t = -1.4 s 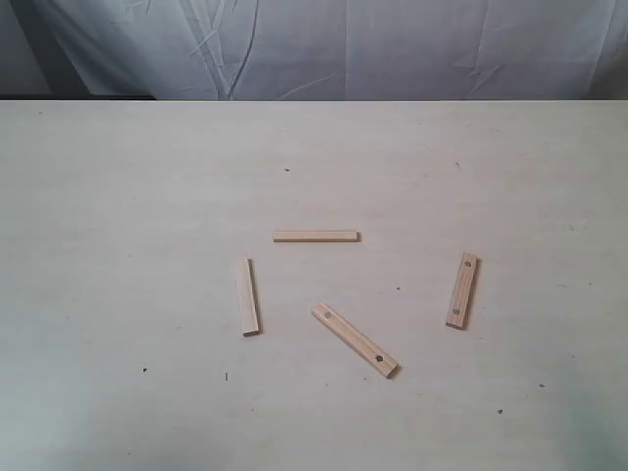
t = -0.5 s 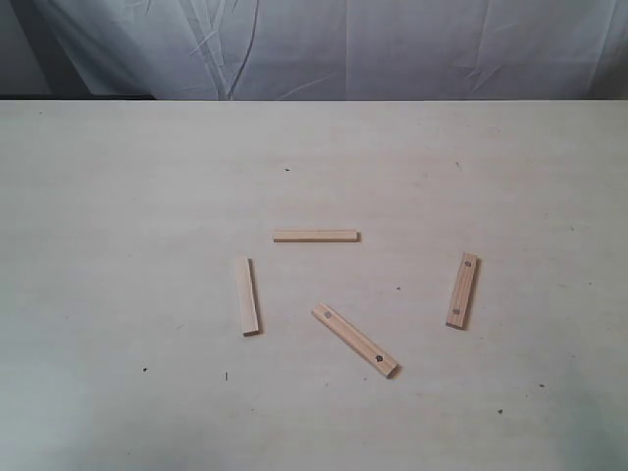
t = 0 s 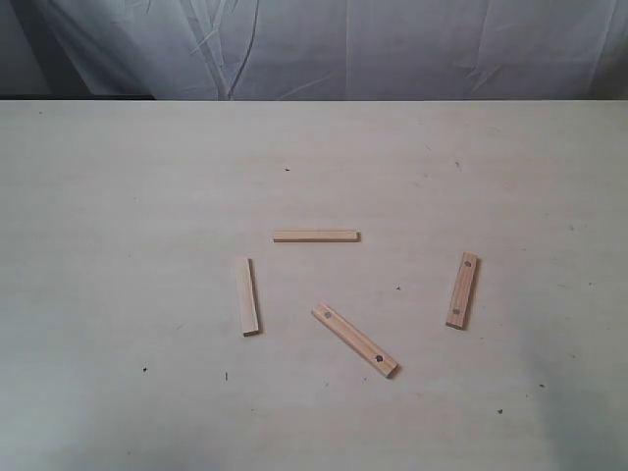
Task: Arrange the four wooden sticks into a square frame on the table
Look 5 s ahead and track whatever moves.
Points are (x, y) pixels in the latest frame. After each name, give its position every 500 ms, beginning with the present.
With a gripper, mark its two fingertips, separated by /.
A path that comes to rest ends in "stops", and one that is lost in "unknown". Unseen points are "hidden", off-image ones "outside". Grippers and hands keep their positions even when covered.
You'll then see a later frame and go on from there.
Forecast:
plain wooden stick: (316, 235) (316, 235) (316, 235) (316, 235) (316, 235) (316, 235) (315, 236) (313, 235) (330, 226) (338, 221) (339, 220)
wooden stick with two dots: (462, 290) (462, 290) (462, 290) (462, 290) (462, 290) (468, 292) (422, 239) (347, 255) (360, 247) (366, 243) (367, 242)
robot's right gripper: outside outside outside (498, 224)/(498, 224) (451, 269)/(489, 284) (459, 293)/(478, 300) (397, 232)/(416, 235) (330, 261)/(348, 260) (350, 248)/(368, 247) (352, 241)/(379, 242) (375, 201)/(389, 201)

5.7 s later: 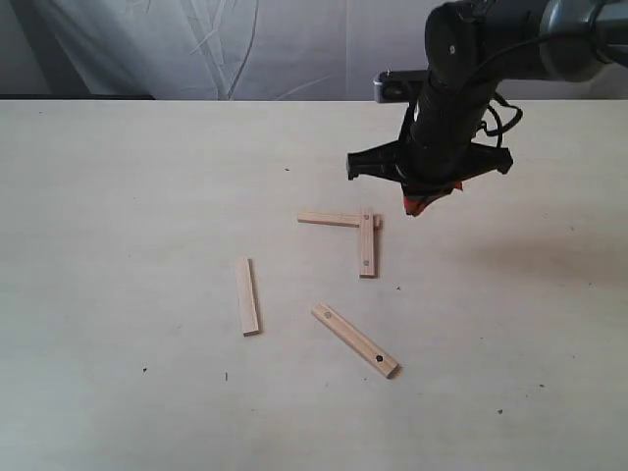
plain wooden stick: (246, 296) (246, 296) (246, 296) (246, 296) (246, 296) (263, 272) (284, 243) (301, 233) (308, 242) stops
robot's left gripper: outside outside (142, 248)/(142, 248) (228, 274)/(241, 276) (220, 294)/(264, 298) (221, 290)/(246, 297) (256, 254)/(273, 257) (306, 234)/(323, 233) (302, 251)/(319, 251) (306, 249)/(323, 248) (306, 248)/(326, 247)
robot's right gripper: (409, 207)/(410, 207) (418, 228)/(418, 228) (467, 189)/(468, 189) (468, 189)/(468, 189) (468, 188)/(468, 188) (463, 187)/(463, 187) (461, 180)/(462, 180) (484, 170)/(484, 170) stops

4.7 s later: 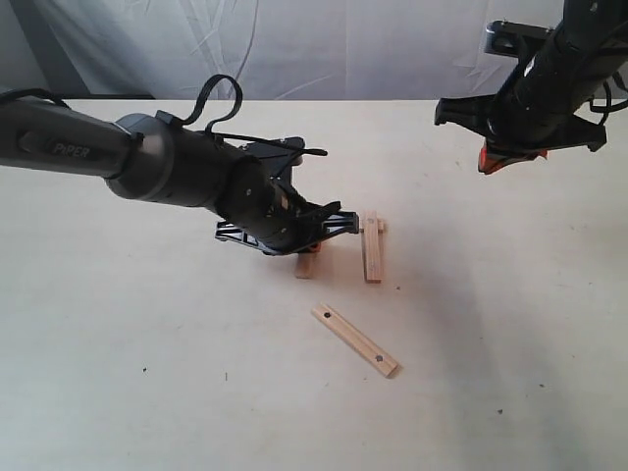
wooden stick with two dots: (355, 339) (355, 339) (355, 339) (355, 339) (355, 339) (353, 298) (348, 270) (340, 268) stops
robot's left gripper: (307, 248)/(324, 248) (302, 238)/(331, 237) (150, 153)/(152, 153) (113, 126)/(114, 126) (114, 118)/(114, 118) (113, 115)/(114, 115) (115, 114)/(115, 113) (115, 113)/(115, 112) (115, 112)/(115, 112) (112, 118)/(113, 118) (10, 102)/(11, 102)
robot's right gripper: (483, 168)/(483, 168) (484, 171)/(484, 171) (412, 210)/(412, 210) (326, 299)/(351, 280) (326, 339)/(350, 313) (346, 339)/(357, 324) (342, 282)/(344, 266) (330, 278)/(333, 262) (332, 283)/(336, 258) (385, 193)/(386, 192) (540, 155)/(541, 155)

